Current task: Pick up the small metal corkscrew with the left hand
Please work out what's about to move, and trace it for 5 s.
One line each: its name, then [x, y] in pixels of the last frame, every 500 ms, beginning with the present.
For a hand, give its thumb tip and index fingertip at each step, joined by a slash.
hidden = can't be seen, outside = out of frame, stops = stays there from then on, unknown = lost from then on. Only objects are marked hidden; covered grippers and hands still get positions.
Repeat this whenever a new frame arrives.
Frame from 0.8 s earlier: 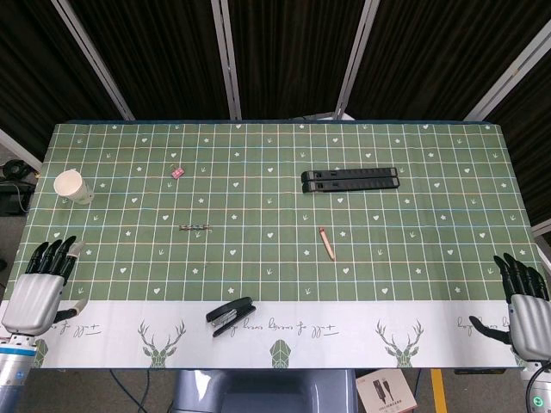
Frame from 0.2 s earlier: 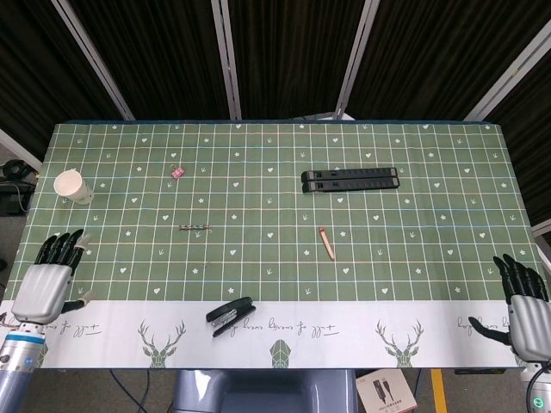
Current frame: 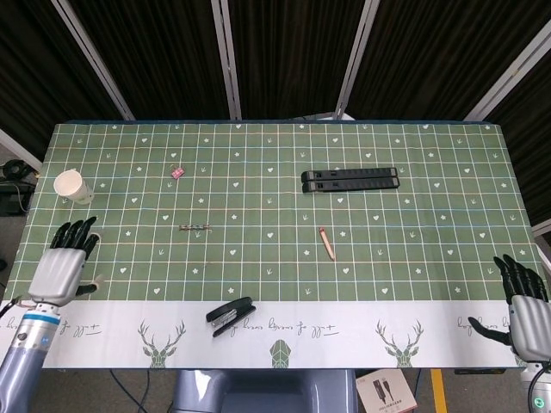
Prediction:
left robot hand: [102, 276]/[98, 235] [157, 238]/[156, 213] [189, 226]/[190, 209] [201, 231]/[202, 216] [203, 232]/[204, 222] [202, 231]/[203, 223] [202, 231]/[203, 224] [208, 231]/[209, 223] [204, 228]/[204, 222] [198, 229]/[197, 222] [197, 242]/[194, 234]

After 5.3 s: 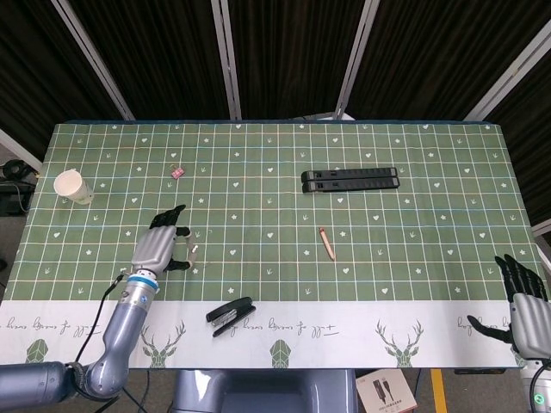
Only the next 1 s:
small metal corkscrew: [191, 250] [201, 258] [203, 262]
left robot hand: [195, 254]/[191, 246] [203, 262]/[201, 255] [206, 265]/[203, 258]

